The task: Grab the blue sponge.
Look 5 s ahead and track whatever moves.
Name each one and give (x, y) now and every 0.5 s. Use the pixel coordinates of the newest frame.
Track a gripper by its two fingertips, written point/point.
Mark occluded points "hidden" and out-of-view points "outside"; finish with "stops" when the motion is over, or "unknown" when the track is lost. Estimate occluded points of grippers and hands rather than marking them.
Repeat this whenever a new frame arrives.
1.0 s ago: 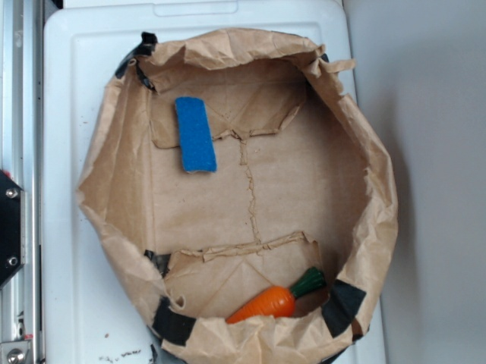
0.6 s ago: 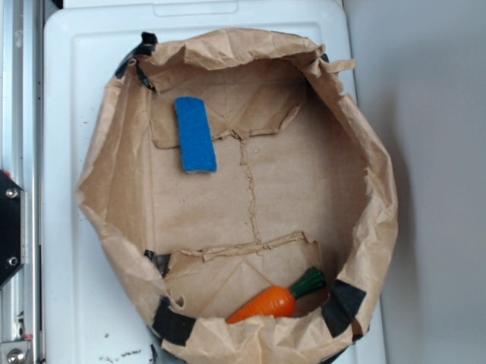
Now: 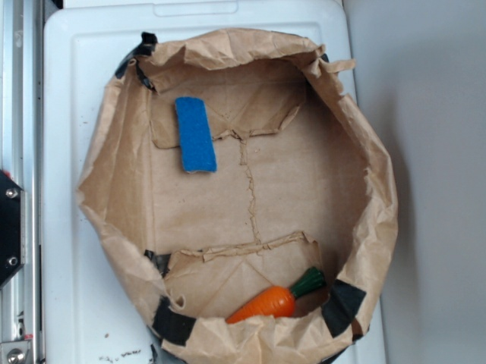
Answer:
robot's right gripper: outside (28, 131)/(31, 246) (74, 102)/(79, 208) (152, 92)/(163, 190) (152, 91)/(163, 190) (198, 97)/(204, 192) (232, 101)/(212, 182) (221, 82)/(184, 147) (222, 81)/(185, 147) (230, 84)/(194, 147) (237, 100)/(200, 156)

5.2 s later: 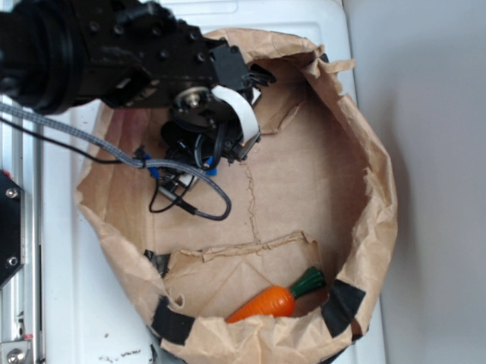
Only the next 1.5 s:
robot's right gripper: (230, 103)/(192, 157) (218, 110)/(174, 160) (220, 106)/(175, 156) (220, 107)/(179, 156)

